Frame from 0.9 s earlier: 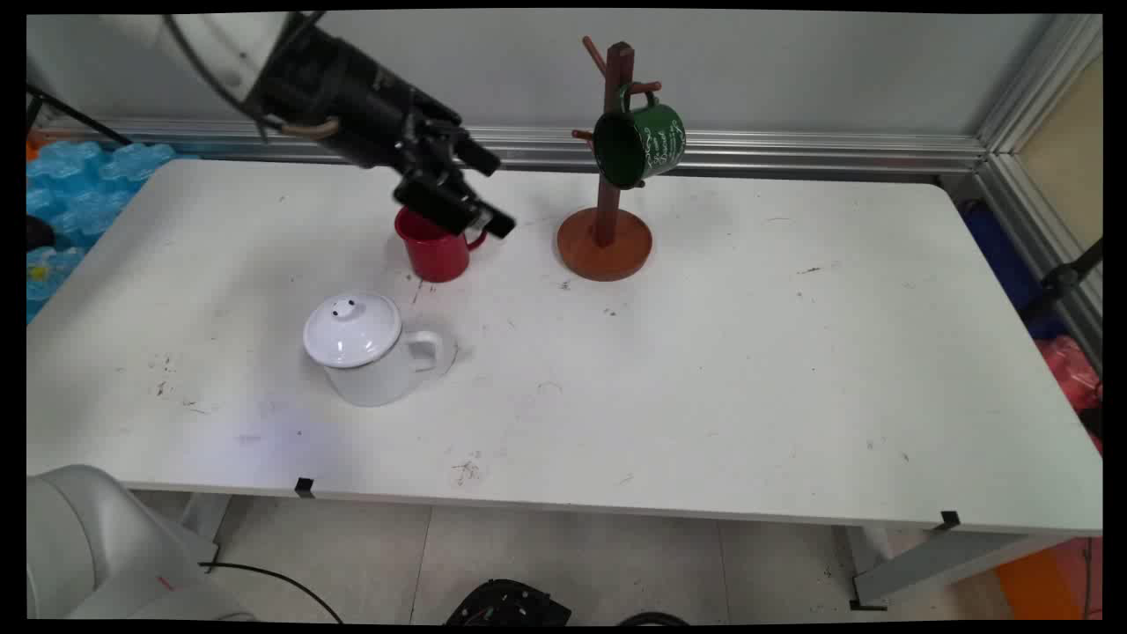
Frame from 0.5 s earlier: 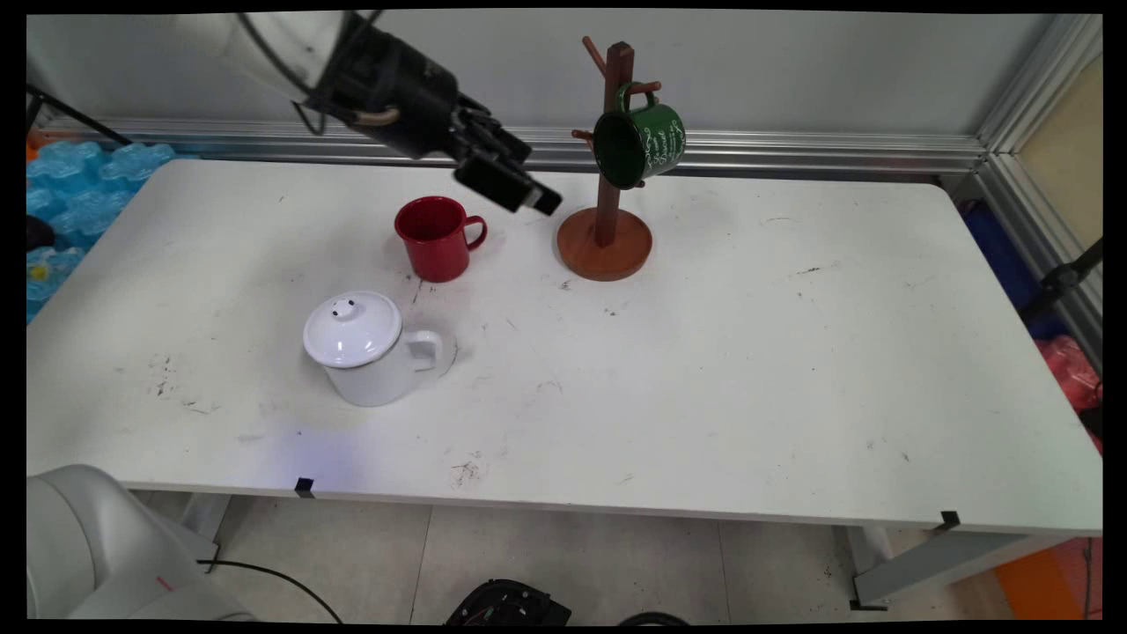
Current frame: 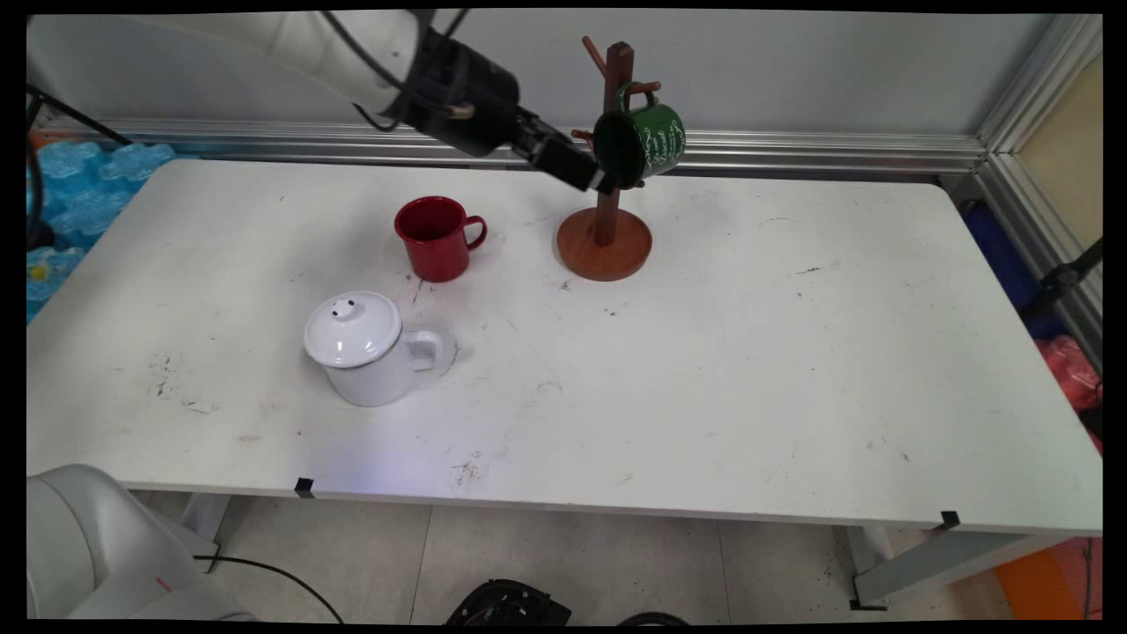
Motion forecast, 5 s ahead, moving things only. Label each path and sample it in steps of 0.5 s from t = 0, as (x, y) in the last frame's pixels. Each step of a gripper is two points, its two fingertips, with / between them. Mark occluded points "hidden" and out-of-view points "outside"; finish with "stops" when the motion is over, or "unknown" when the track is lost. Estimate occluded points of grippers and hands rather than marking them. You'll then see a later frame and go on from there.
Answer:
green mug: (639, 141) (639, 141) (639, 141) (639, 141) (646, 136) (650, 134) (666, 125) (677, 129) (636, 144) (611, 159) (586, 188)
robot gripper: (611, 188)/(578, 153) (661, 172)/(627, 140) (682, 157)/(650, 131) (687, 144)/(658, 125) (667, 130)/(662, 129) (669, 129)/(664, 127) (686, 127)/(680, 124) (699, 138)/(692, 133) (652, 164)/(646, 157) (614, 187)/(612, 178) (584, 217)/(583, 208)

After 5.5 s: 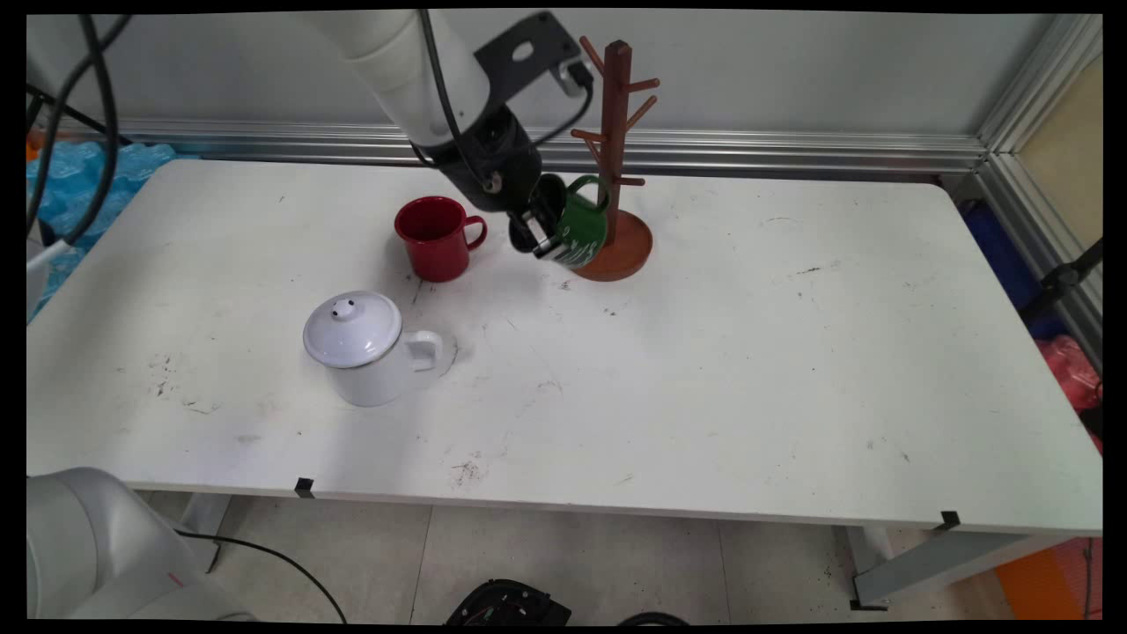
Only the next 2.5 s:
green mug: (560, 220) (525, 258) (502, 284) (490, 300) (486, 313) (498, 320)
robot gripper: (553, 250)/(553, 241) (530, 288)/(530, 279) (516, 313)/(515, 304) (508, 325)/(506, 316) (504, 335)/(500, 326) (522, 338)/(498, 322)

